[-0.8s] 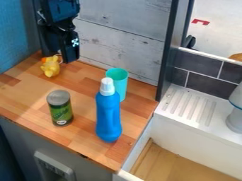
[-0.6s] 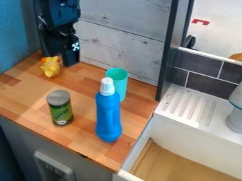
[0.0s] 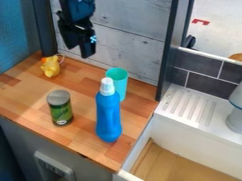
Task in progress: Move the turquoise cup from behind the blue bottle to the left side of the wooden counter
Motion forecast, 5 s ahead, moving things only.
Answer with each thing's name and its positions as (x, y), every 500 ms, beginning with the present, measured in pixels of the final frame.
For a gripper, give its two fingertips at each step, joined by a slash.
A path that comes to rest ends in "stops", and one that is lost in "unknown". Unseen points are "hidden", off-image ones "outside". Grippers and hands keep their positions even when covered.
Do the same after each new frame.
turquoise cup: (117, 84) (117, 84) (117, 84) (117, 84) (114, 85) (114, 80) (98, 62) (54, 43) (26, 58) (17, 72) (17, 81)
black robot gripper: (70, 49)/(87, 58) (86, 53)/(102, 60) (95, 61)/(112, 69) (97, 71)/(115, 78) (100, 75)/(110, 79) (102, 72)/(108, 75) (84, 54)/(89, 57) (38, 36)/(43, 39) (12, 51)/(18, 53) (3, 65)/(9, 68) (2, 74)/(8, 77)

